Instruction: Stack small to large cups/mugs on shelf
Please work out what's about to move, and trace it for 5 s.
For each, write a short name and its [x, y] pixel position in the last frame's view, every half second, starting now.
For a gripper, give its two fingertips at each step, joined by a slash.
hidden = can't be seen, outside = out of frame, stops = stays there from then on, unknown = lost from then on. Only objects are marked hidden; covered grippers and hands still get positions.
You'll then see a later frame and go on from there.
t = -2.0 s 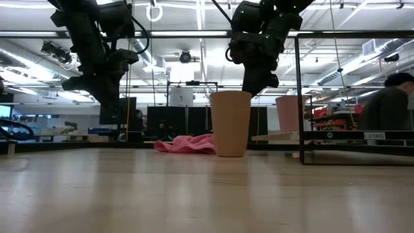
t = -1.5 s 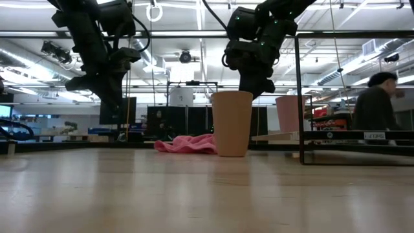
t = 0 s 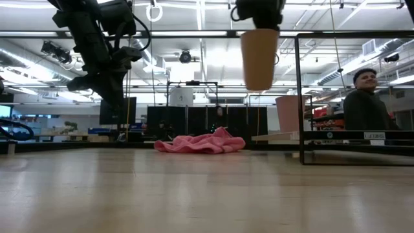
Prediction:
tan plastic cup: [259, 60] [294, 64] [309, 90] [309, 102] stops
robot's left gripper: [118, 108]/[122, 106] [127, 104]/[131, 102] stops
robot's right gripper: [260, 53]/[260, 53] [296, 56]/[296, 56] [307, 82]/[307, 82] [307, 91]/[307, 92] [307, 92]/[307, 92] [307, 92]/[308, 92] [314, 98]/[314, 98] [310, 95]/[311, 96] [310, 95]/[311, 97] [315, 95]/[316, 97] [314, 92]/[315, 95]

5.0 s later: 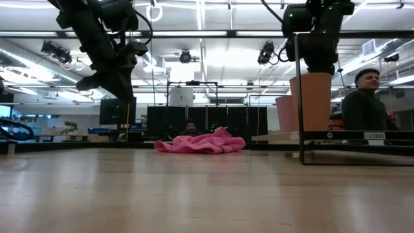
robot's left gripper: [129, 104]/[132, 101] [129, 104]/[132, 101] [129, 103]/[132, 101] [130, 103]/[132, 102] [130, 103]/[132, 101] [129, 101]/[131, 100] [136, 98]/[138, 96] [139, 95]/[142, 93] stops
robot's right gripper: [314, 92]/[315, 95] [320, 79]/[321, 82] [333, 32]/[334, 41] outside outside outside outside outside outside outside outside

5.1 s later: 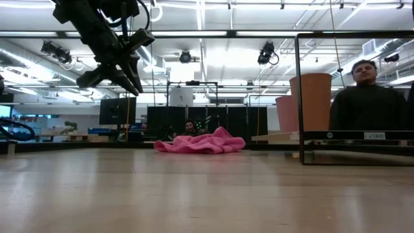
teal faceted tumbler: hidden hidden hidden hidden hidden hidden [399, 7] [327, 2] [311, 5] [347, 31] [354, 48]
robot's right gripper: outside outside outside outside outside outside outside outside outside [344, 15]/[343, 16] [348, 44]/[348, 44]

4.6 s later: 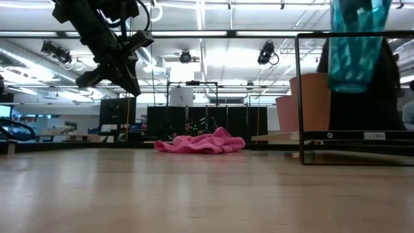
teal faceted tumbler: [356, 37] [353, 51] [349, 65] [346, 74] [344, 77] stops
robot's left gripper: [138, 96]/[139, 95] [138, 96]/[140, 95] [138, 96]/[139, 95] [138, 95]/[139, 95] [138, 95]/[139, 95] [138, 96]/[140, 94] [138, 96]/[140, 95] [138, 96]/[139, 95] [138, 96]/[139, 95] [138, 96]/[140, 94] [151, 86]/[152, 85]
robot's right gripper: [348, 23]/[348, 24] [347, 45]/[346, 45] [335, 52]/[335, 52] [335, 54]/[335, 54] [332, 57]/[332, 57] [332, 59]/[331, 59] [333, 58]/[331, 60] [333, 58]/[331, 60] [335, 56]/[333, 58] [339, 42]/[337, 44] [344, 9]/[343, 13]

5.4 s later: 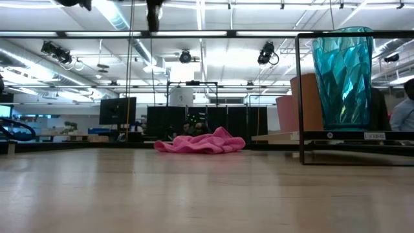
robot's left gripper: outside outside outside outside outside outside outside outside outside outside [92, 19]/[91, 17]

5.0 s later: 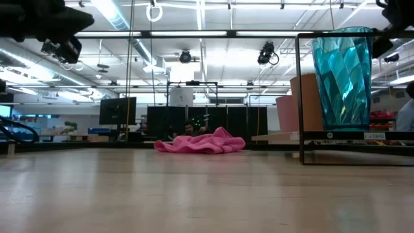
robot's left gripper: [92, 19]/[91, 17] [96, 16]/[95, 14] [104, 25]/[103, 22] [104, 24]/[103, 22] [104, 24]/[103, 22] [105, 24]/[103, 22] [104, 25]/[103, 23] [104, 25]/[103, 24] [104, 28]/[103, 26] stops

